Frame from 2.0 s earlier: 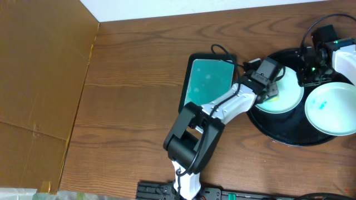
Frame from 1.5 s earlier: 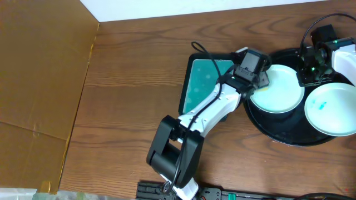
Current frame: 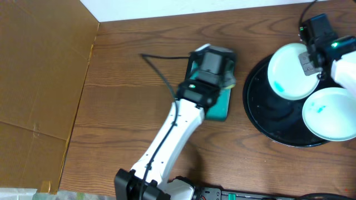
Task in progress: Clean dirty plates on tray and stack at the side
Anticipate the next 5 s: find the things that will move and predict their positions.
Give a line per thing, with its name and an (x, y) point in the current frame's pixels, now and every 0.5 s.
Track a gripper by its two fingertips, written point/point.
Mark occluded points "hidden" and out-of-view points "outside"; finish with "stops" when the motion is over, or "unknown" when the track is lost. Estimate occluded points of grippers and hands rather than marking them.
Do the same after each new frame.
green and yellow sponge: (225, 76) (199, 88) (189, 93) stops
pale green plate: (294, 72) (290, 57) (306, 45) (334, 35) hidden hidden hidden hidden hidden hidden hidden
pale green plate: (333, 114) (333, 114) (333, 114) (333, 114) (333, 114) (333, 114) (333, 114) (333, 114) (331, 113) (324, 111) (315, 95)
left gripper: (219, 74)/(231, 78) (194, 85)/(205, 88) (184, 90)/(195, 92) stops
right gripper: (304, 64)/(308, 68) (295, 53)/(298, 57) outside outside outside outside outside (341, 111)/(354, 116) (340, 117)/(350, 121) (340, 120)/(346, 123) (340, 102)/(344, 105)

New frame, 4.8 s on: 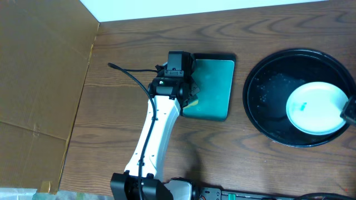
green and yellow sponge: (189, 93) (189, 92) (192, 89) (198, 85) (202, 86) (206, 86) (206, 86) (206, 81) (211, 78) (239, 79) (268, 84)
pale green plate: (318, 108) (306, 90) (296, 89) (298, 89) (298, 89) (298, 89) (297, 89) (296, 89) (293, 90) (288, 91) (285, 92)
left gripper: (185, 91)/(196, 92) (185, 90)/(196, 91) (187, 87)/(198, 89) (193, 83)/(204, 85) (197, 83)/(208, 85) (201, 84)/(212, 86) (201, 83)/(212, 85) (200, 78)/(211, 81) (205, 76)/(216, 79) (233, 77)/(244, 82) (264, 82)/(274, 88)
right gripper: (341, 114)/(345, 117) (327, 95)/(333, 99) (311, 85)/(321, 91) (314, 76)/(324, 82) (315, 81)/(325, 85) (316, 86)/(325, 88) (312, 88)/(322, 89) (315, 87)/(322, 89) (317, 88)/(321, 90) (312, 88)/(316, 91) (309, 89)/(313, 91)

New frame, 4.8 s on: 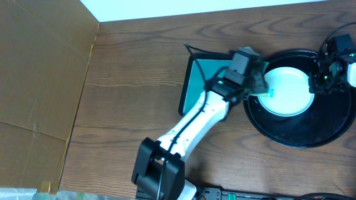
green and yellow sponge: (258, 80) (284, 91) (271, 89) (274, 85) (273, 91) (259, 78) (219, 79) (209, 86) stops
pale green plate: (286, 92) (285, 92) (284, 92) (283, 91) (283, 91) (283, 91) (283, 91) (283, 91) (286, 88) (292, 85) (300, 82)
left gripper: (253, 78)/(263, 84) (280, 87)/(290, 94) (266, 86)/(275, 93) (270, 82)/(280, 89) (270, 88)/(279, 94) (256, 76)/(267, 82) (215, 76)/(226, 80) (204, 83)/(215, 86) (188, 73)/(212, 77) (176, 64)/(210, 70) (176, 64)/(210, 70)
right gripper: (309, 89)/(313, 91) (308, 89)/(312, 91) (308, 89)/(311, 91) (307, 89)/(311, 91) (307, 89)/(311, 91) (307, 89)/(311, 91) (307, 89)/(311, 91) (307, 89)/(311, 91) (307, 83)/(311, 86) (306, 79)/(310, 82) (305, 79)/(309, 82)

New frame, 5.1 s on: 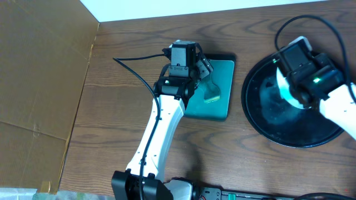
pale green plate: (301, 82) (304, 72) (305, 69) (303, 73) (301, 86) (293, 98) (295, 98) (297, 98) (313, 73) (317, 60) (322, 55)
right gripper: (305, 79)/(309, 82) (304, 69)/(308, 73) (307, 66)/(311, 69) (313, 68)/(317, 71) (325, 78)/(329, 81) (317, 91)/(323, 94) (316, 91)/(323, 96) (320, 92)/(325, 95) (326, 73)/(330, 76) (325, 63)/(329, 66) (331, 58)/(334, 62)

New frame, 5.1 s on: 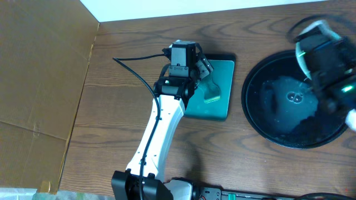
right gripper: (333, 58)/(337, 61) outside outside outside outside outside (340, 123)/(355, 121) (342, 119)/(355, 118) (344, 113)/(355, 113) stops

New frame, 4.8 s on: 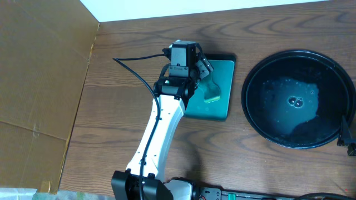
left gripper: (176, 64)/(210, 70) (176, 64)/(210, 70) (176, 71)/(208, 76) (174, 87)/(204, 90) (175, 108)/(203, 109) (174, 114)/(199, 113) stops

